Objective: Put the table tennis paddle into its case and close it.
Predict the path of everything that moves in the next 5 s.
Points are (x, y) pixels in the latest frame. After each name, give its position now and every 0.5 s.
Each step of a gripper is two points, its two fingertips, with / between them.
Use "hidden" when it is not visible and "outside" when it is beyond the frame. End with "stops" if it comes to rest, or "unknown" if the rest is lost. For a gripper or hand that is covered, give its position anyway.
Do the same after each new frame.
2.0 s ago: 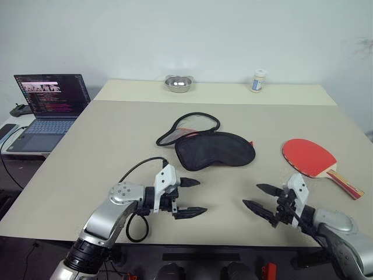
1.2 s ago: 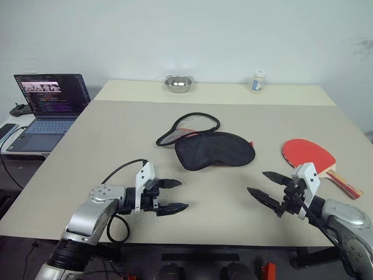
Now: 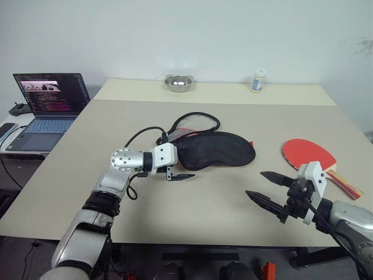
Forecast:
red and black paddle case: (205, 142) (205, 142) (206, 141) (219, 145) (231, 146) (231, 146) (228, 146) (227, 146) (226, 146) (224, 146) (221, 146)
left gripper: (193, 154)/(195, 175) (200, 156)/(202, 175) (200, 164)/(200, 167) (224, 173)/(224, 176) (246, 177)/(249, 187) (239, 174)/(243, 195) (208, 170)/(208, 194) (204, 168)/(204, 192) (200, 166)/(200, 190) (197, 164)/(197, 189) (197, 163)/(198, 188)
right gripper: (260, 173)/(245, 191) (262, 173)/(247, 191) (261, 162)/(246, 185) (271, 159)/(255, 182) (288, 156)/(271, 180) (288, 162)/(271, 178) (276, 171)/(257, 172) (261, 174)/(245, 173) (247, 176)/(232, 174) (232, 173)/(224, 171) (228, 171)/(224, 170)

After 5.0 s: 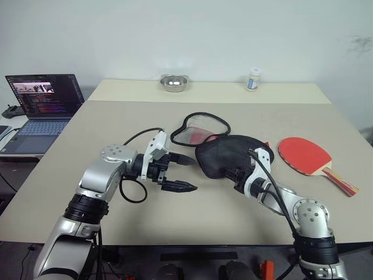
red and black paddle case: (221, 146) (222, 155) (235, 165) (240, 160) (230, 169) (230, 169) (227, 168) (224, 168) (226, 168) stops
red table tennis paddle: (312, 161) (312, 161) (312, 161) (312, 161) (312, 161) (312, 161) (307, 159) (303, 157) (298, 137) (255, 139) (248, 148)
left gripper: (197, 163)/(198, 188) (199, 163)/(199, 188) (202, 163)/(201, 189) (203, 163)/(203, 188) (205, 162)/(205, 187) (212, 152)/(212, 178) (212, 153)/(212, 179) (212, 153)/(212, 180) (201, 150)/(202, 174) (195, 148)/(197, 172) (197, 148)/(199, 172)
right gripper: (228, 171)/(224, 170) (241, 174)/(239, 176) (271, 183)/(271, 186) (279, 173)/(279, 176) (301, 153)/(282, 160) (336, 156)/(315, 163) (326, 161)/(312, 167) (316, 166)/(309, 170) (305, 153)/(302, 155) (261, 157)/(257, 159) (254, 164)/(251, 166)

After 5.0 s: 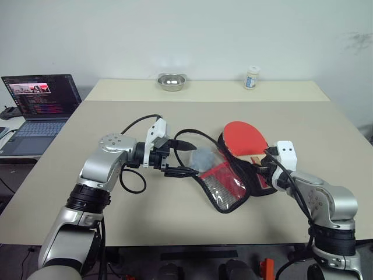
red and black paddle case: (228, 168) (228, 168) (228, 168) (238, 164) (248, 160) (254, 158) (253, 160) (254, 161) (253, 161) (251, 161) (243, 160)
red table tennis paddle: (248, 148) (247, 150) (246, 153) (248, 155) (250, 156) (250, 156) (250, 156) (250, 156) (249, 156) (248, 156) (240, 155)
left gripper: (197, 148)/(199, 172) (198, 148)/(200, 173) (177, 162)/(180, 185) (211, 153)/(213, 168) (245, 144)/(246, 150) (252, 136)/(253, 139) (228, 126)/(228, 128) (211, 136)/(211, 139) (206, 140)/(206, 142) (203, 141)/(203, 143) (182, 160)/(182, 163)
right gripper: (254, 164)/(251, 166) (254, 164)/(249, 167) (269, 144)/(249, 153) (280, 148)/(261, 163) (291, 153)/(274, 173) (300, 152)/(282, 173) (304, 148)/(285, 169) (294, 150)/(276, 165) (282, 156)/(266, 162) (277, 160)/(261, 166) (256, 164)/(252, 166)

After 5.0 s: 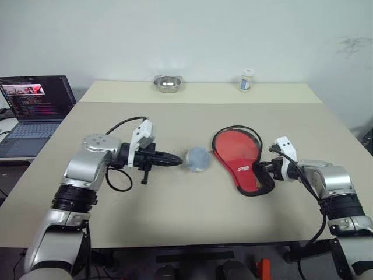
red and black paddle case: (243, 160) (220, 181) (218, 191) (217, 192) stops
red table tennis paddle: (240, 155) (218, 174) (215, 183) (215, 184) stops
blue plush zipper charm: (198, 159) (176, 164) (172, 166) (171, 166) (174, 166) (175, 167) (176, 168) (176, 166) (173, 153) (196, 134) hidden
left gripper: (182, 160)/(182, 163) (181, 170)/(181, 172) (183, 173)/(183, 175) (181, 172)/(181, 175) (167, 154)/(172, 164) (166, 154)/(172, 165) (173, 164)/(176, 170) (177, 167)/(178, 169) (176, 150)/(177, 153) (198, 134)/(199, 136) (238, 140)/(238, 144)
right gripper: (256, 164)/(252, 166) (232, 187)/(229, 189) (231, 197)/(228, 198) (251, 178)/(240, 197) (219, 170)/(206, 186) (213, 169)/(200, 184) (215, 167)/(201, 184) (215, 167)/(201, 184) (216, 170)/(202, 187) (214, 173)/(200, 190) (215, 174)/(201, 190)

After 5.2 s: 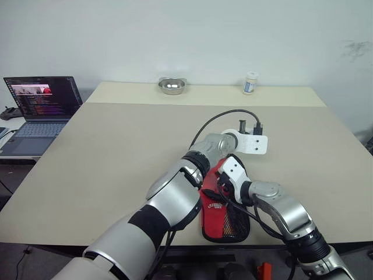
red and black paddle case: (220, 194) (219, 194) (220, 194) (223, 195) (222, 194) (222, 194) (224, 194) (226, 196) (228, 197) stops
red table tennis paddle: (217, 186) (216, 186) (217, 187) (220, 187) (220, 187) (219, 186) (221, 187) (224, 188) (226, 190) stops
blue plush zipper charm: hidden hidden (260, 150) (264, 150) (261, 150) (259, 150) (263, 153) (277, 178) (284, 228) (285, 260) (270, 265)
left gripper: (254, 143)/(254, 146) (256, 138)/(254, 154) (238, 135)/(241, 152) (217, 145)/(220, 164) (222, 155)/(225, 175) (227, 165)/(230, 185) (229, 167)/(233, 186) (232, 170)/(235, 189) (234, 173)/(237, 193) stops
right gripper: (215, 174)/(202, 190) (214, 174)/(200, 190) (220, 166)/(206, 184) (247, 151)/(231, 171) (251, 149)/(240, 160) (256, 147)/(250, 149) (263, 148)/(260, 149) (275, 173)/(272, 175) (281, 223)/(278, 225) (284, 250)/(278, 259) (285, 214)/(273, 234)

